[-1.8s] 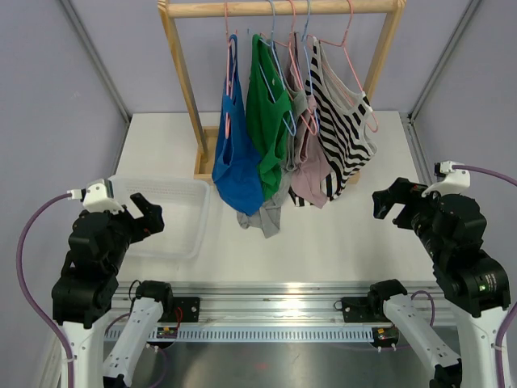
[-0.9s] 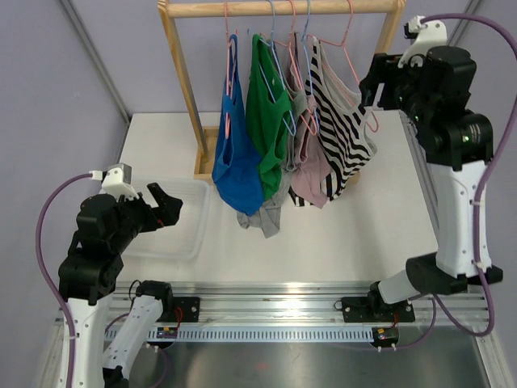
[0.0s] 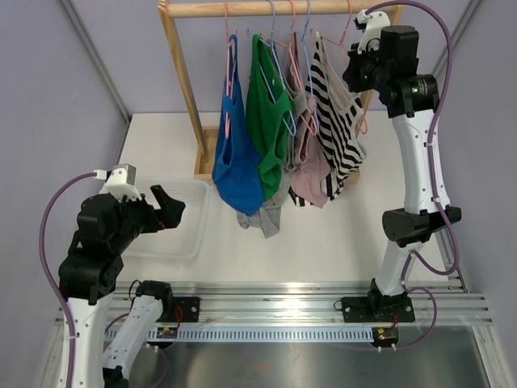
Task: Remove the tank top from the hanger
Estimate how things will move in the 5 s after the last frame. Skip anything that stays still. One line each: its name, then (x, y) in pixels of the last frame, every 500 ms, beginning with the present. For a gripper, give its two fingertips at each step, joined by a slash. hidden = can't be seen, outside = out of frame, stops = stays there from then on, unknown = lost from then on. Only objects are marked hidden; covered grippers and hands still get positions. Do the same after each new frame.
black and white striped tank top: (334, 129) (337, 121) (350, 145) (370, 193) (360, 230) (357, 242) (355, 239) (353, 238) (343, 233) (334, 237) (319, 251)
pink wire hanger: (342, 66) (352, 60) (382, 101) (416, 169) (396, 199) (388, 208) (376, 199) (374, 200) (365, 208) (365, 197) (381, 145)
robot's left gripper: (154, 206)/(184, 203) (160, 205)/(189, 204) (178, 174)/(205, 179) (281, 154)/(309, 179) (330, 141)/(360, 169) (321, 152)/(351, 176) (312, 140)/(341, 162) (324, 150)/(329, 154) (301, 145)/(301, 145) (260, 144)/(260, 144) (282, 211)/(282, 211)
robot's right gripper: (347, 76)/(347, 76) (357, 62)/(357, 62) (389, 115)/(389, 115) (429, 192)/(429, 192) (396, 217)/(396, 217) (389, 217)/(389, 217) (384, 211)/(384, 211) (382, 210)/(382, 210) (376, 218)/(376, 218) (385, 231)/(385, 231) (375, 156)/(375, 156)

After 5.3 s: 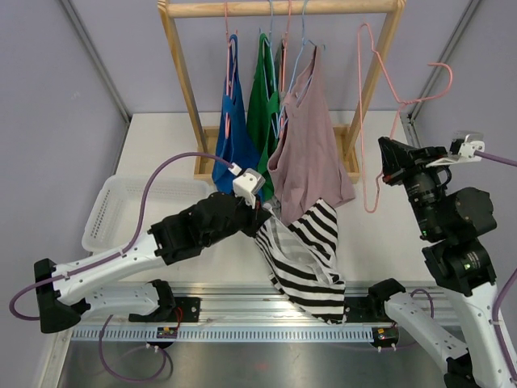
black and white striped tank top: (304, 259) (300, 261) (297, 263) (297, 263) (297, 263) (291, 252) (244, 223) (181, 207) (158, 199) (138, 182) (140, 193)
pink wire hanger: (392, 109) (370, 90) (352, 67) (357, 64) stops
robot's left gripper: (270, 213)/(270, 213) (234, 213)/(261, 224) (236, 230)/(262, 244) (270, 243)/(295, 259) (289, 258)/(312, 275) (288, 255)/(288, 255) (197, 176)/(197, 176) (99, 137)/(99, 137) (102, 166)/(102, 166) (44, 120)/(44, 120) (114, 169)/(114, 169)
robot's right gripper: (383, 138)/(383, 138) (365, 110)/(365, 110) (355, 65)/(355, 65) (352, 71)/(365, 71) (359, 101)/(394, 102) (370, 126)/(406, 123) (365, 126)/(400, 124) (357, 124)/(390, 123) (344, 121)/(374, 119) (335, 118)/(362, 115) (327, 116)/(353, 113)

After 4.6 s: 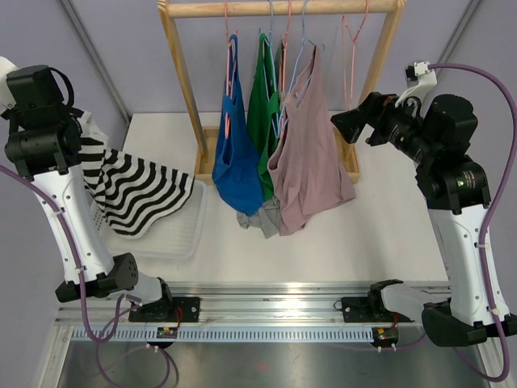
black and white striped tank top: (129, 179) (145, 198) (153, 210) stops
mauve pink tank top: (309, 150) (309, 150) (309, 150) (309, 150) (311, 151) (315, 152) (318, 147) (318, 145) (323, 141) (342, 159) (354, 209)
light blue wire hanger: (301, 68) (301, 68) (301, 68) (301, 68) (307, 67) (318, 66) (323, 64) (325, 60) (334, 65) (364, 108) (379, 179)
pink wire hanger: (284, 68) (284, 68) (284, 68) (284, 68) (288, 68) (295, 67) stops
robot's left gripper: (46, 122)/(46, 122) (131, 174)/(131, 174) (148, 196)/(174, 186) (138, 194)/(169, 185) (144, 201)/(175, 194) (147, 201)/(178, 195) (150, 201)/(180, 196) (153, 201)/(183, 196) (163, 199)/(192, 198) (205, 194)/(230, 201) (276, 162)/(304, 180)
robot's right gripper: (334, 118)/(362, 114) (324, 114)/(348, 112) (318, 111)/(341, 109) (288, 70)/(316, 71) (305, 84)/(319, 83) (320, 79)/(327, 78) (322, 68)/(322, 68) (321, 63)/(322, 62) (337, 46)/(337, 46) (368, 111)/(368, 111) (392, 198)/(392, 198)

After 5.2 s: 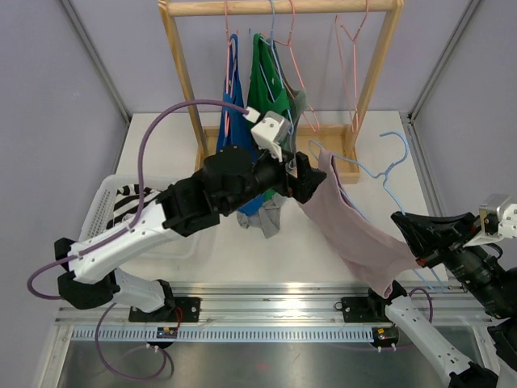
mauve pink tank top: (355, 226) (352, 230) (333, 227) (303, 232) (311, 249) (297, 252) (294, 252) (294, 252) (294, 252) (286, 255) (217, 210)
light blue wire hanger: (378, 200) (380, 209) (362, 204) (343, 170) (361, 106) (352, 100) (344, 70) (346, 64) stops
robot's left gripper: (294, 156)/(325, 172) (312, 167)/(319, 170) (264, 162)/(264, 162) (246, 184)/(246, 184) (269, 236)/(269, 236) (236, 224)/(259, 238) (229, 227)/(254, 242) (241, 229)/(267, 245) (278, 245)/(301, 261) (290, 259)/(291, 259) (216, 186)/(217, 186)
robot's right gripper: (395, 211)/(395, 210) (390, 219)/(390, 219) (372, 221)/(372, 221) (356, 210)/(356, 210) (362, 140)/(363, 140) (357, 130)/(357, 130) (342, 65)/(342, 65) (335, 67)/(352, 67) (357, 120)/(392, 115) (374, 160)/(409, 151) (368, 159)/(402, 150)

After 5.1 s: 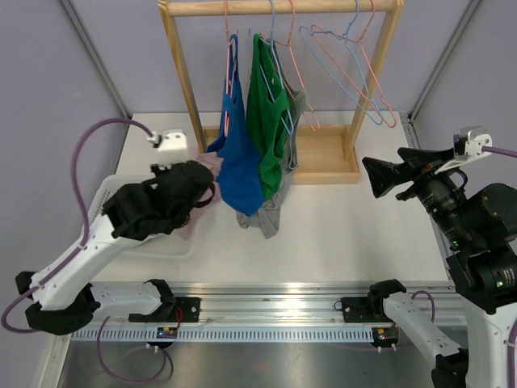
mauve pink tank top: (192, 192) (149, 223) (158, 222) stops
grey tank top: (276, 162) (276, 162) (276, 162) (276, 162) (279, 159) (285, 155) (301, 150) (324, 184) (332, 212) (329, 219) (313, 213)
pink wire hanger: (292, 66) (292, 66) (292, 66) (292, 66) (298, 64) (309, 69) (336, 87) (380, 141) (387, 180) (381, 195) (360, 194)
green tank top: (267, 117) (267, 117) (267, 117) (267, 117) (267, 117) (268, 118) (270, 122) (274, 130) stops
robot's left gripper: (180, 176)/(181, 176) (153, 200)/(153, 199) (160, 212)/(185, 205) (143, 196)/(174, 189) (150, 207)/(181, 202) (167, 201)/(196, 200) (196, 156)/(224, 163) (270, 143)/(299, 163) (310, 131)/(338, 158) (332, 147)/(332, 147) (236, 127)/(236, 127)
robot's right gripper: (366, 156)/(399, 148) (340, 138)/(367, 128) (291, 91)/(315, 84) (289, 72)/(305, 69) (297, 71)/(297, 71) (310, 61)/(310, 61) (342, 97)/(342, 97) (404, 160)/(404, 160) (392, 192)/(392, 192) (384, 201)/(384, 201) (369, 211)/(369, 211)

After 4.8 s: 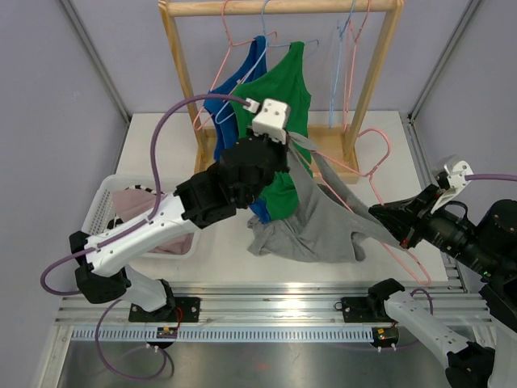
grey tank top: (320, 215) (302, 211) (305, 239) (305, 254) (305, 255) (305, 255) (305, 255) (302, 253) (295, 244) (246, 202) (183, 201)
pink wire hanger: (365, 198) (352, 188) (354, 117) (371, 88) (356, 79) (341, 71) (340, 67) stops
robot's left gripper: (286, 135)/(286, 135) (231, 138)/(231, 138) (287, 238)/(287, 238) (273, 253)/(281, 260) (253, 235)/(279, 254) (251, 237)/(278, 256) (280, 248)/(305, 268) (293, 264)/(311, 281) (290, 251)/(290, 251) (207, 167)/(208, 167) (114, 160)/(114, 160)
robot's right gripper: (372, 206)/(372, 206) (367, 206)/(367, 206) (342, 134)/(342, 134) (363, 113)/(363, 113) (349, 94)/(349, 94) (338, 67)/(338, 67) (328, 76)/(356, 76) (378, 126)/(414, 121) (379, 142)/(414, 135) (382, 143)/(417, 136) (374, 140)/(409, 133)

